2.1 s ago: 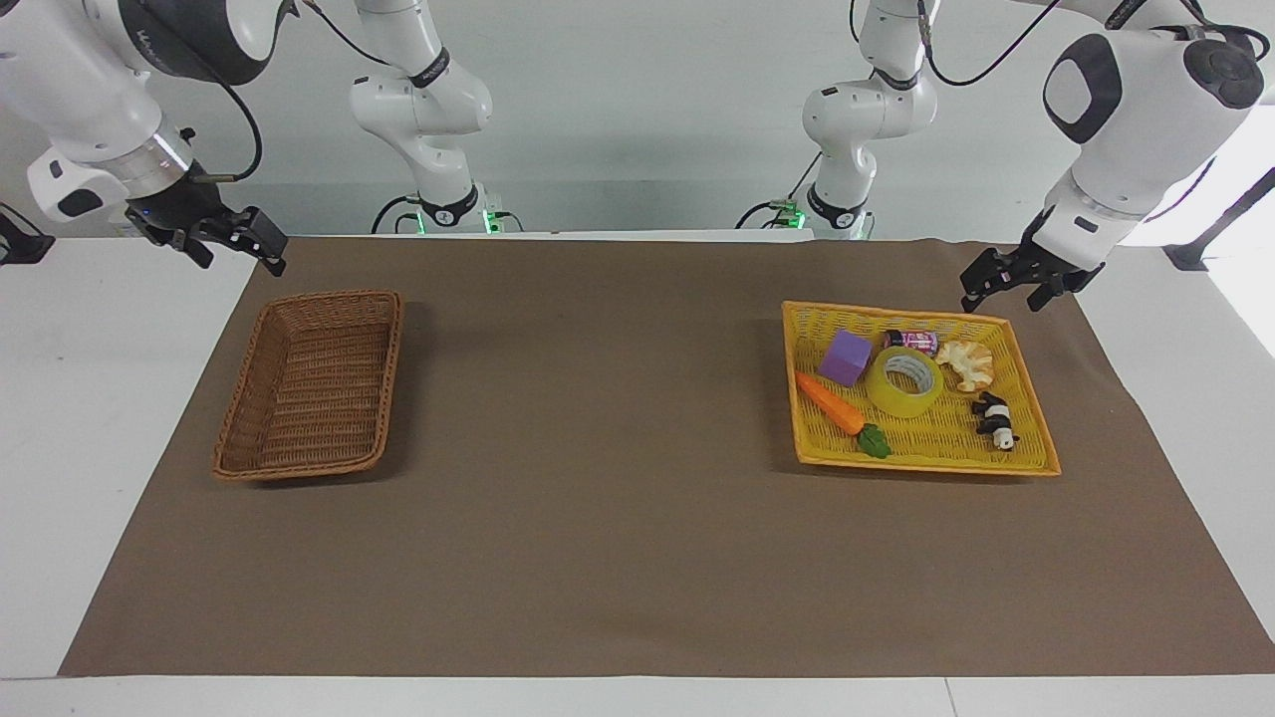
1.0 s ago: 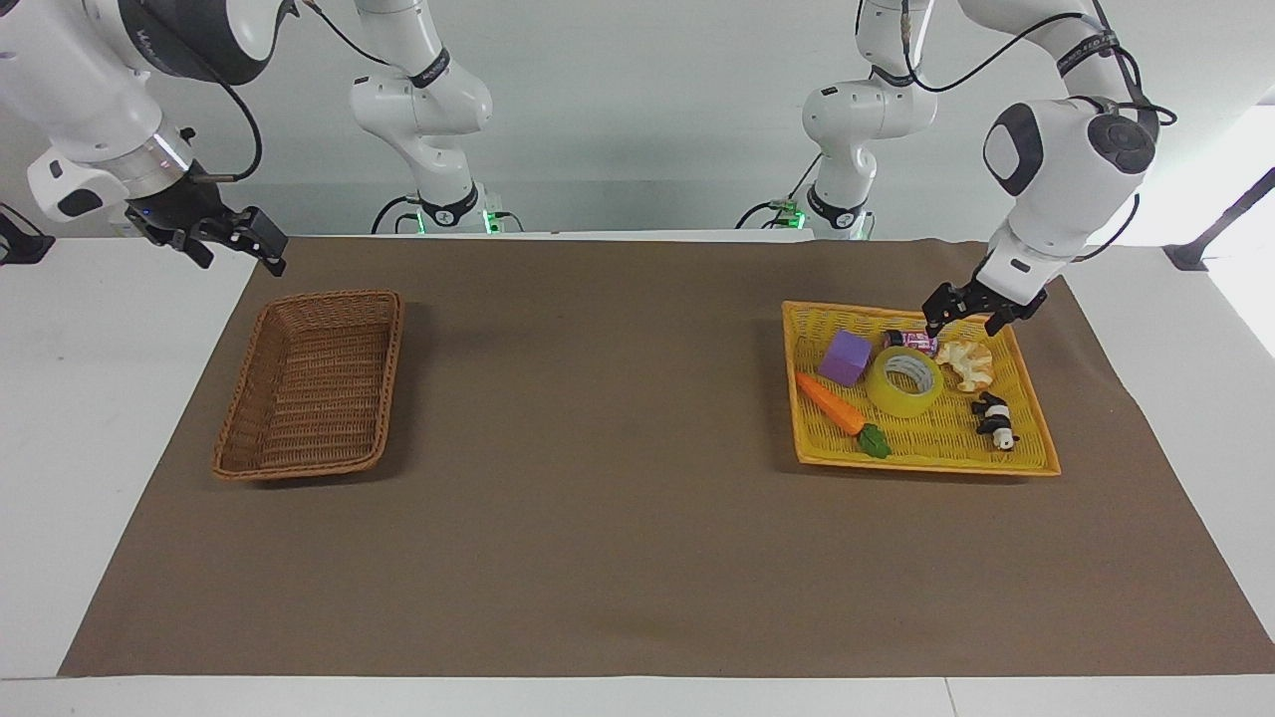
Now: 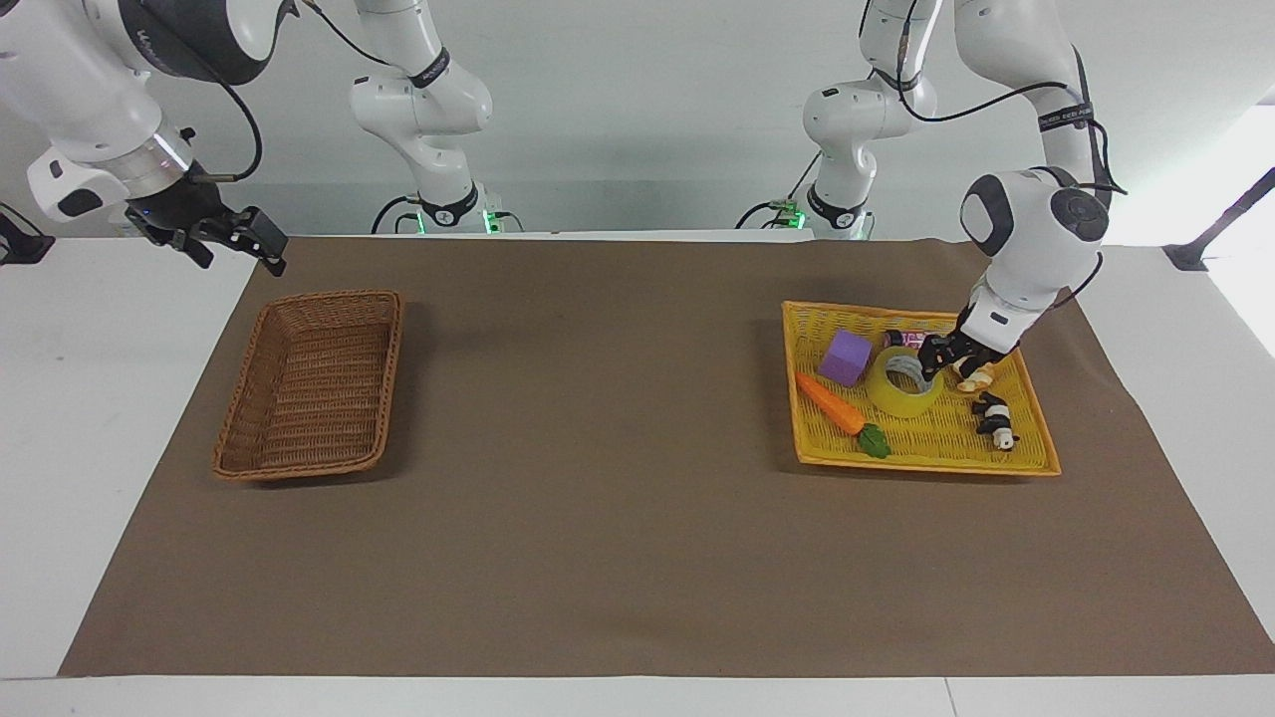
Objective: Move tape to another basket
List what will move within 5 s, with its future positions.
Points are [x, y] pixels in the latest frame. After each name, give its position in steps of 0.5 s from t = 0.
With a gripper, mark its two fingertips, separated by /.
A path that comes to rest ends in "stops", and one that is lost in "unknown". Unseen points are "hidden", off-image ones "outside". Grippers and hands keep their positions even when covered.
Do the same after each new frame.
yellow tape roll: [904, 380] [904, 380] [907, 385] [862, 378] [787, 362] [689, 324] [683, 323] stops
robot's left gripper: [929, 378]/[964, 374] [923, 388]/[954, 385] [927, 390]/[938, 389] [949, 382]/[961, 381] [812, 364]/[823, 362] [710, 328]/[722, 327] [706, 326]/[717, 326] stops
robot's right gripper: [209, 262]/[277, 270] [209, 262]/[277, 270] [209, 262]/[277, 270] [209, 262]/[277, 270] [209, 262]/[277, 270] [212, 259]/[280, 266] [288, 265]/[351, 255] [414, 289]/[449, 261] [527, 329]/[556, 295] [600, 336]/[631, 303] [622, 330]/[654, 299]

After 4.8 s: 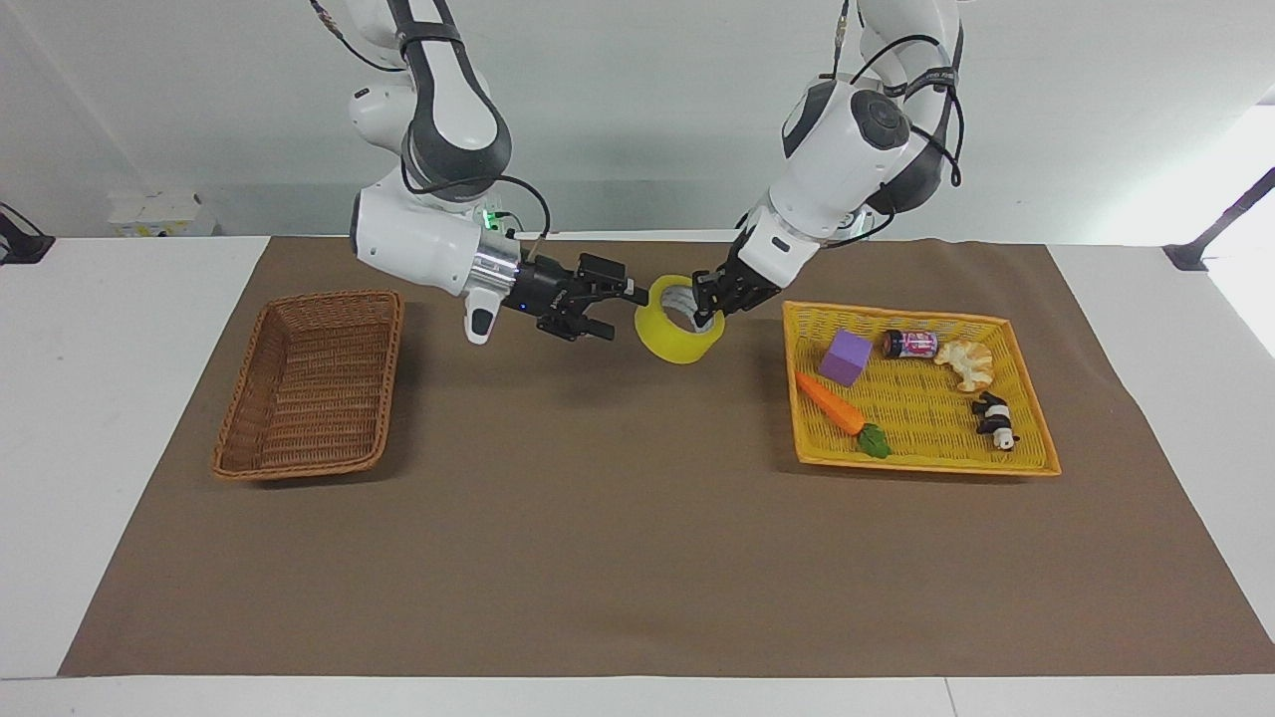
yellow tape roll: [679, 319] [678, 319] [676, 317] [675, 317] [675, 318] [640, 327] [475, 344] [362, 350] [328, 354] stops
robot's left gripper: [701, 324]/[713, 323] [701, 323]/[712, 323] [698, 322]/[710, 322] [697, 322]/[709, 321] [697, 322]/[709, 321] [729, 292]/[779, 290] [894, 322]/[948, 315] [988, 324]/[1045, 319] stops
robot's right gripper: [615, 332]/[646, 300] [632, 328]/[665, 296] [634, 328]/[665, 298] [645, 323]/[664, 305] [645, 323]/[664, 305] [617, 331]/[634, 314] [451, 349]/[460, 335] [332, 353]/[339, 340] [301, 358]/[309, 344] [302, 356]/[312, 342] [309, 361]/[320, 348]

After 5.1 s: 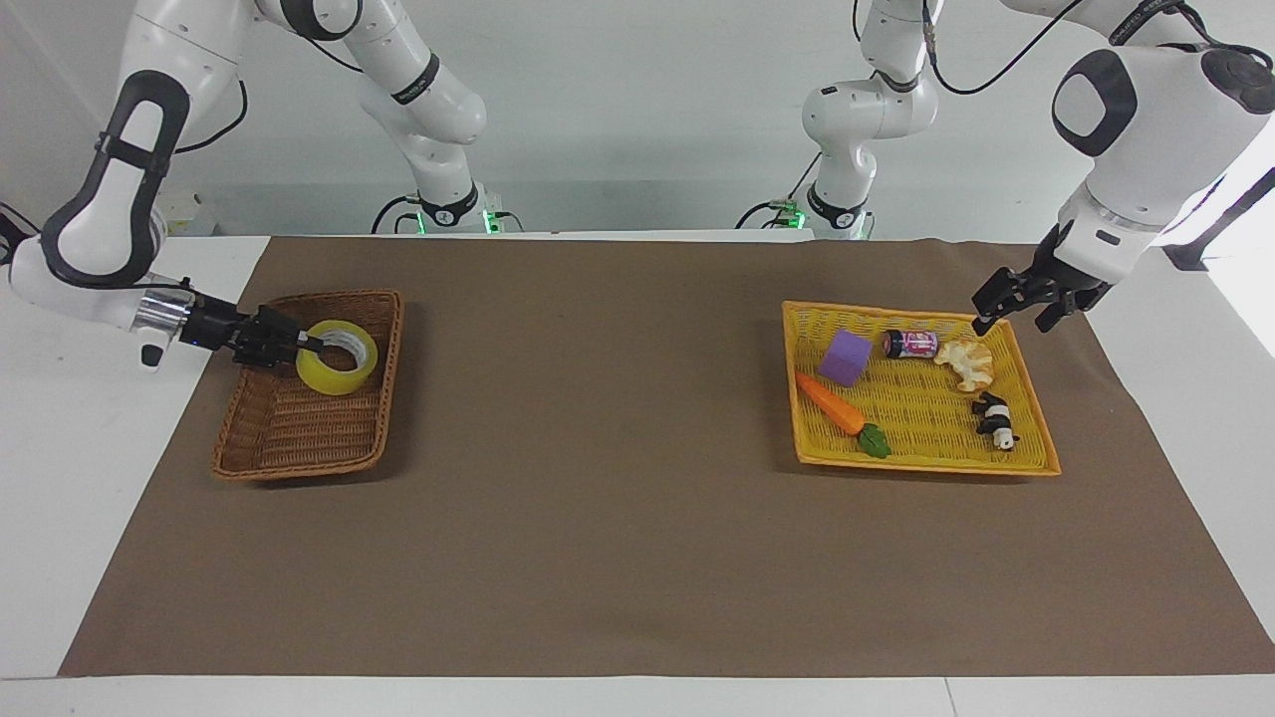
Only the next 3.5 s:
yellow tape roll: [337, 356] [325, 359] [317, 367] stops
robot's left gripper: [982, 330]/[1041, 326] [989, 330]/[1048, 325] [992, 330]/[1050, 324] [977, 329]/[1036, 326] [985, 329]/[1043, 325] [985, 329]/[1043, 325] [972, 325]/[1032, 322] [961, 299]/[1025, 298]
robot's right gripper: [311, 361]/[322, 348] [300, 364]/[319, 341] [276, 374]/[304, 347] [263, 373]/[309, 342] [271, 348]/[332, 324] [236, 262]/[305, 251] [234, 271]/[304, 267] [223, 270]/[295, 267]

